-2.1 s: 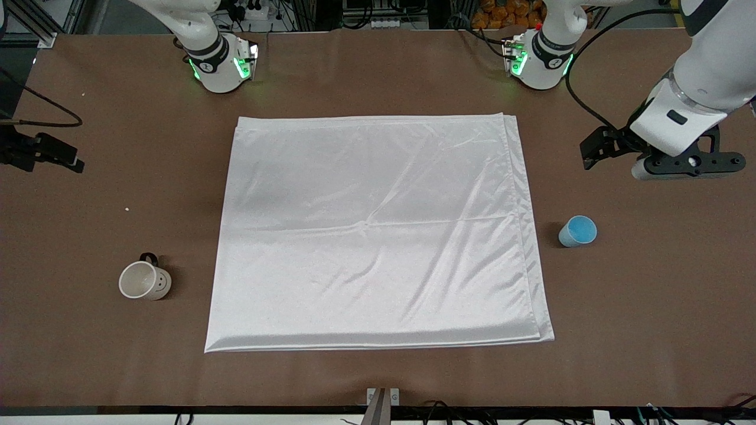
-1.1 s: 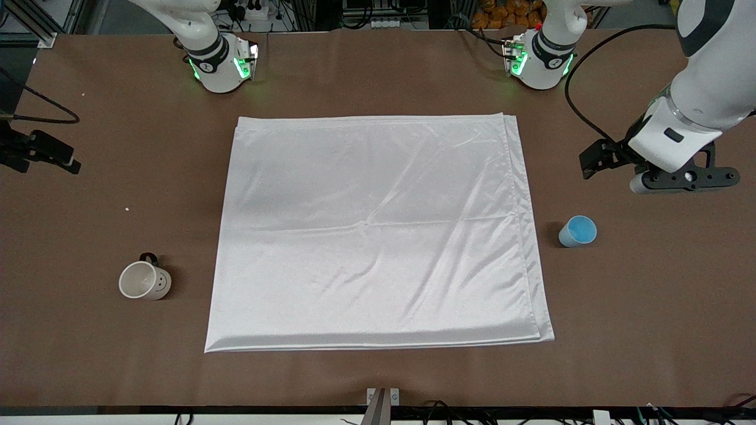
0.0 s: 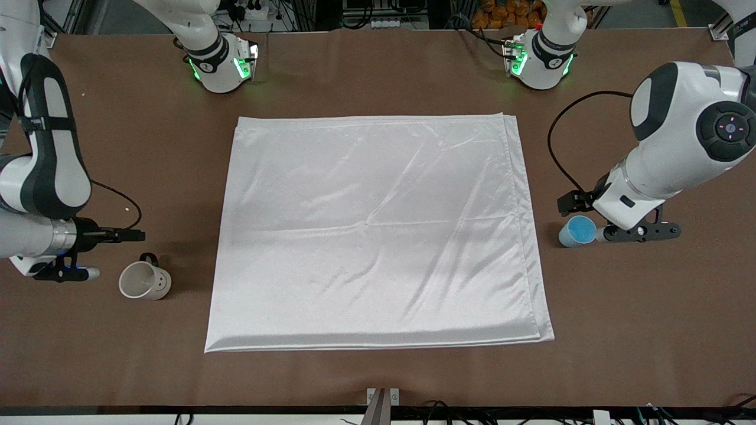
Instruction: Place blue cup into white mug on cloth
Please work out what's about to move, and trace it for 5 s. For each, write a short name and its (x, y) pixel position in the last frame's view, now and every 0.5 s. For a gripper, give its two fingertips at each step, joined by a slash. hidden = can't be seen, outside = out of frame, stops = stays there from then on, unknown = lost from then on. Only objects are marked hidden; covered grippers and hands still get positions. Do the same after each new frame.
white mug: (145, 280) (145, 280) (146, 282) (147, 286) (149, 291) (160, 296) (209, 300) (292, 275) (338, 252) (352, 244) (361, 240)
robot's left gripper: (565, 213)/(606, 211) (555, 222)/(593, 220) (548, 231)/(584, 230) (542, 236)/(576, 235) (545, 236)/(577, 235) (549, 236)/(581, 236) (556, 238)/(576, 237) (564, 238)/(566, 238) (570, 243)/(571, 243) (586, 247)/(587, 247) (584, 245)/(585, 245)
robot's right gripper: (110, 236)/(142, 236) (132, 252)/(162, 250) (136, 264)/(165, 261) (138, 270)/(164, 268) (147, 272)/(153, 271) (158, 274)/(164, 273) (211, 276)/(217, 276) (293, 254)/(299, 254) (342, 227)/(348, 228) (360, 216)/(367, 217) (368, 217)/(375, 218)

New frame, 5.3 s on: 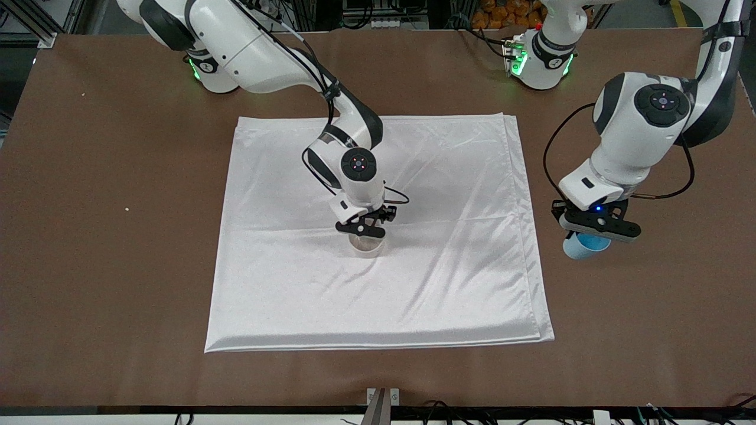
blue cup: (586, 243) (554, 231) (515, 220) (461, 215) (406, 214) (379, 225) (368, 234) stops
robot's left gripper: (570, 237)/(571, 237) (537, 223)/(538, 223) (503, 211)/(504, 211) (438, 201)/(439, 202) (392, 204)/(393, 205) (365, 216)/(366, 217) (355, 224)/(356, 225) (351, 222)/(352, 222) (346, 217)/(359, 229) (350, 197)/(378, 218) (409, 195)/(451, 211)
robot's right gripper: (362, 217)/(380, 220) (356, 209)/(388, 215) (325, 210)/(360, 215) (237, 243)/(273, 249) (140, 258)/(176, 262) (149, 256)/(182, 259) (164, 219)/(196, 223) (169, 191)/(204, 196) (147, 175)/(186, 179) (94, 160)/(141, 162) (35, 159)/(86, 159)

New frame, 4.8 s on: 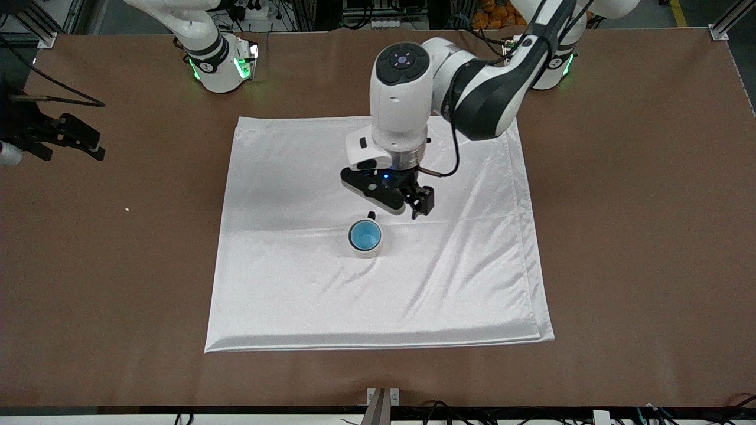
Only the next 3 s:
robot's left gripper: (379, 196)/(414, 216) (445, 169)/(493, 178) (505, 130)/(555, 132) (541, 129)/(589, 128) (542, 133)/(588, 131) (573, 145)/(619, 144) (578, 157)/(626, 156)
robot's right gripper: (54, 156)/(102, 156) (33, 161)/(85, 161) (32, 162)/(84, 162) (34, 163)/(86, 163) (51, 166)/(101, 165) stops

